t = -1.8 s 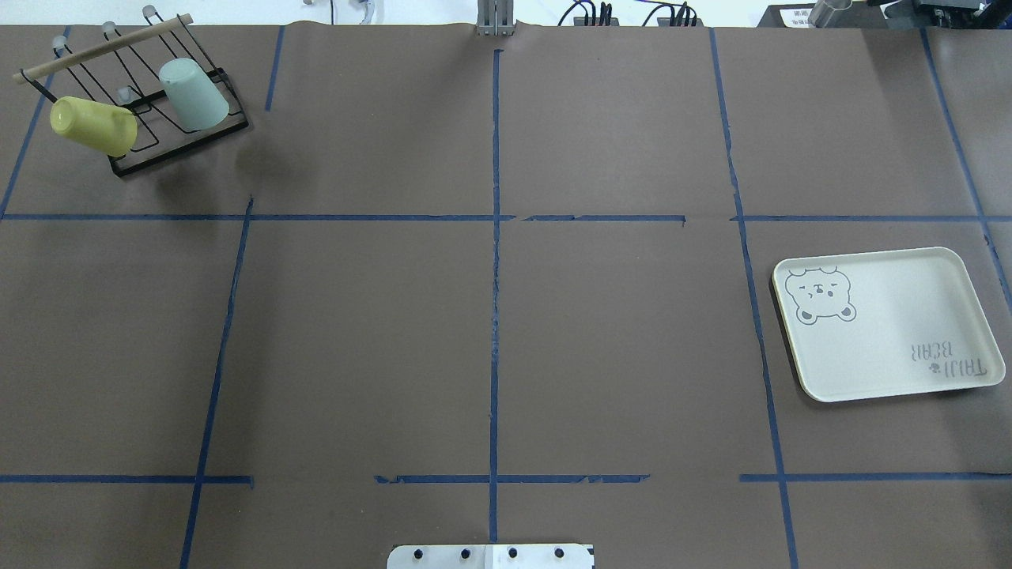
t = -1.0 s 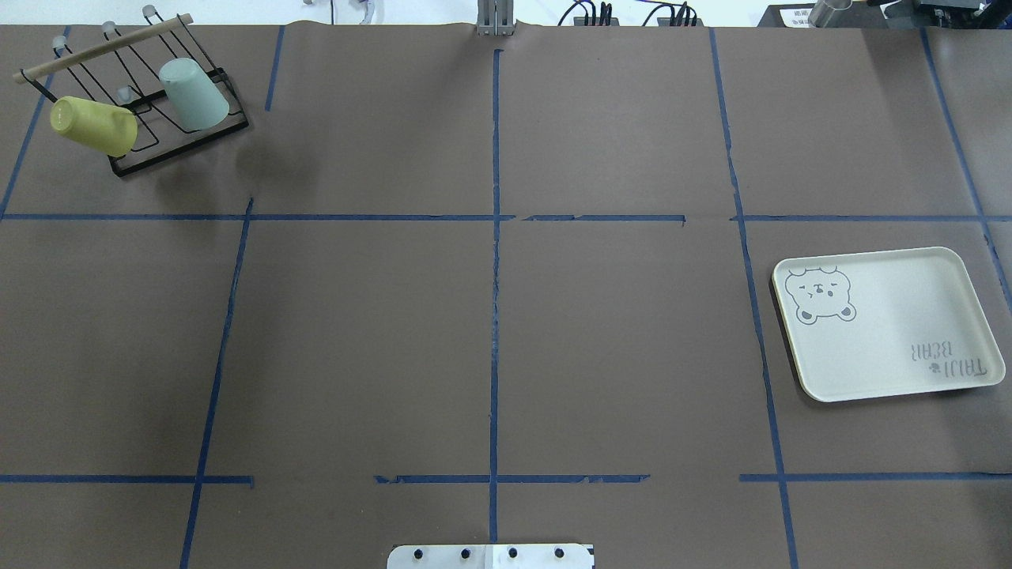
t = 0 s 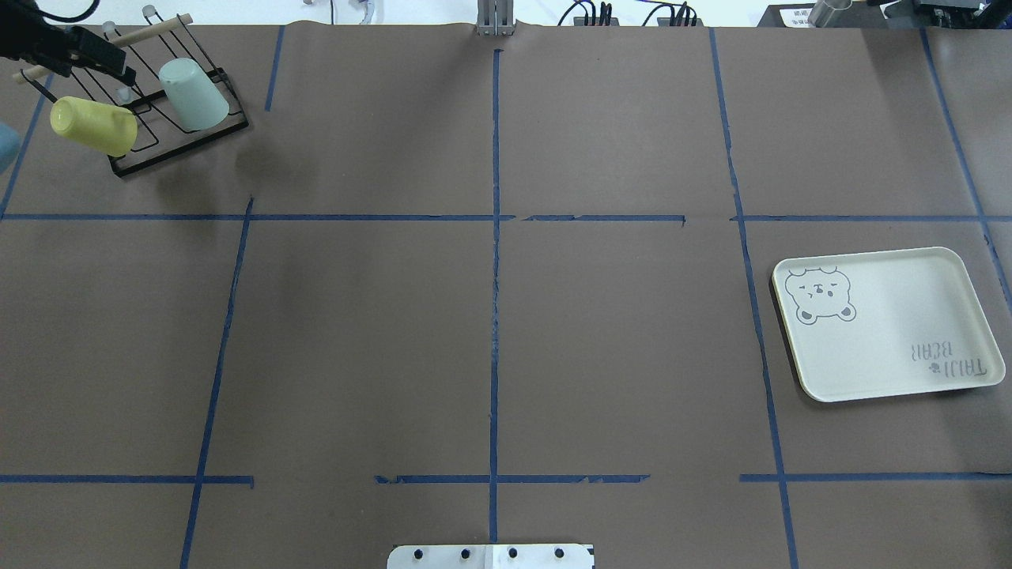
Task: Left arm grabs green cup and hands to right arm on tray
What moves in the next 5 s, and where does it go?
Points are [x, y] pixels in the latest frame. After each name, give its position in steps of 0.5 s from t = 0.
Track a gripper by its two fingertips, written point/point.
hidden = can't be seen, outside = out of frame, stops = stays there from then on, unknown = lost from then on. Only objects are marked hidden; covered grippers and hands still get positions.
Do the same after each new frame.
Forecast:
pale green cup: [195, 93] [195, 93] [195, 93] [195, 93] [195, 93] [195, 93] [193, 94] [190, 95] [170, 61] [148, 30] [148, 30]
left gripper: [134, 71]/[117, 84] [171, 73]/[145, 84] [208, 74]/[173, 84] [220, 80]/[180, 94] [220, 81]/[177, 96] [217, 79]/[173, 92] [213, 78]/[169, 90] [210, 79]/[165, 90] [187, 44]/[142, 55] [171, 16]/[125, 27] outside

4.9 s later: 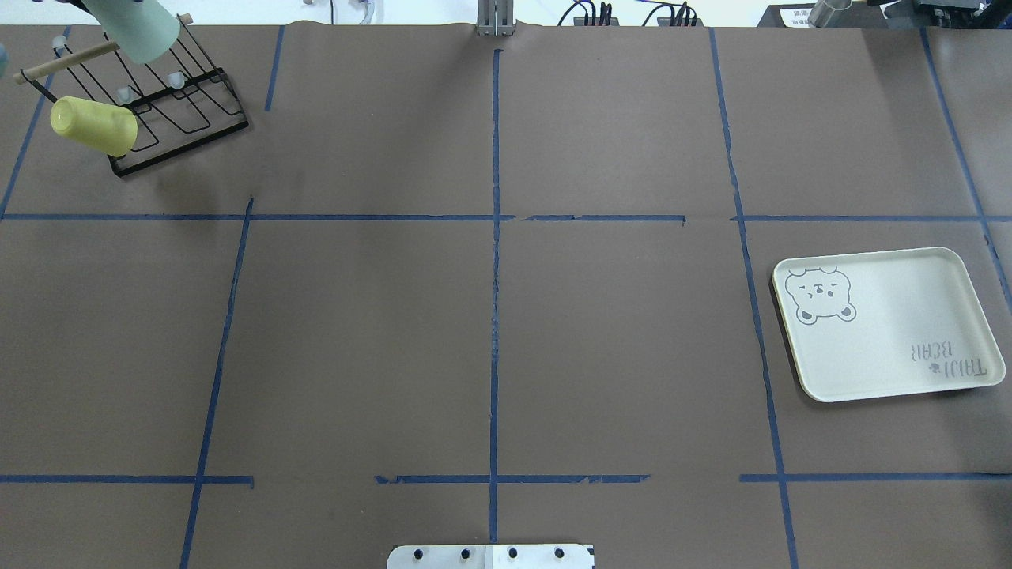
pale green cup: [134, 22] [184, 50] [233, 78] [310, 138] [416, 231] [450, 258] [470, 273] [489, 287] [505, 310] [510, 317] [511, 319]
left gripper: outside outside [259, 63]/[218, 95] [311, 109]/[273, 144] [414, 200]/[383, 243] [445, 225]/[418, 273] [462, 238]/[437, 291] [479, 251]/[456, 308] [496, 275]/[472, 329] [502, 281]/[476, 334] [503, 283]/[478, 337]
right gripper: outside outside outside outside [765, 234]/[772, 267] [704, 251]/[708, 285] [631, 273]/[631, 307] [560, 292]/[557, 327] [540, 285]/[539, 320] [526, 284]/[525, 313] [516, 289]/[517, 303]

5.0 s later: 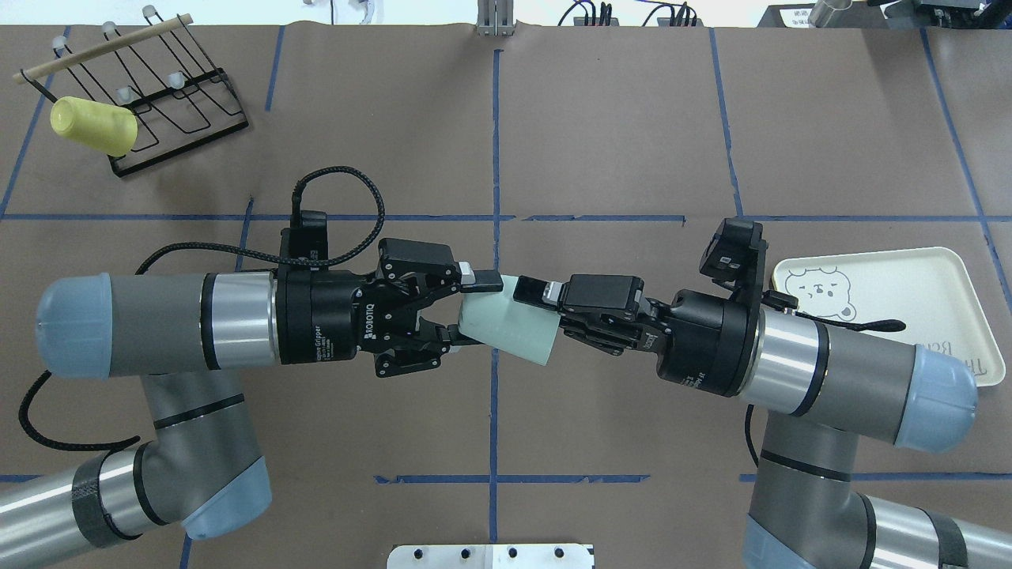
pale green cup: [511, 319] [510, 319] [513, 314] [535, 296] [575, 267] [669, 237] [814, 226] [938, 237] [1004, 258] stops
left gripper: [503, 283]/[478, 337] [502, 282]/[478, 337] [488, 255]/[470, 320] [459, 213]/[437, 279] [421, 171]/[385, 223] [334, 169]/[278, 193] [178, 173]/[158, 191] outside outside outside outside
right gripper: [516, 289]/[517, 303] [516, 291]/[517, 304] [516, 293]/[518, 306] [533, 279]/[535, 291] [564, 249]/[568, 261] [647, 221]/[652, 231] [787, 222]/[793, 230] [916, 239]/[922, 245] [988, 257]/[994, 263] stops

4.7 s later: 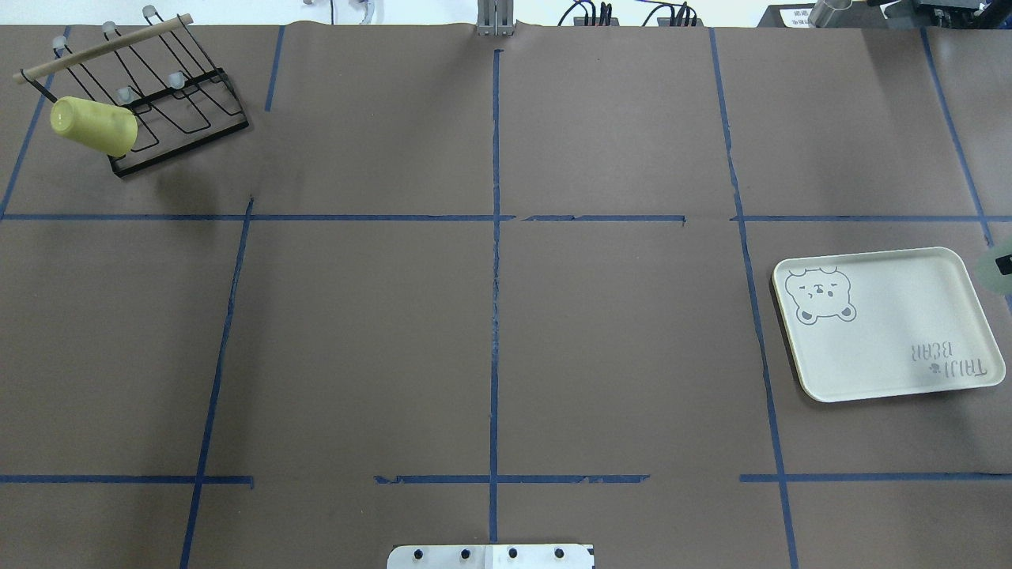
pale green cup: [1010, 266] [992, 261] [930, 274] [903, 293] [892, 298] stops
right gripper: [996, 262]/[1002, 269] [976, 259]/[982, 265] [903, 277]/[910, 280] [898, 286]/[905, 291] [910, 284]/[916, 290] [931, 276]/[936, 283] [949, 269]/[952, 278] outside outside outside outside

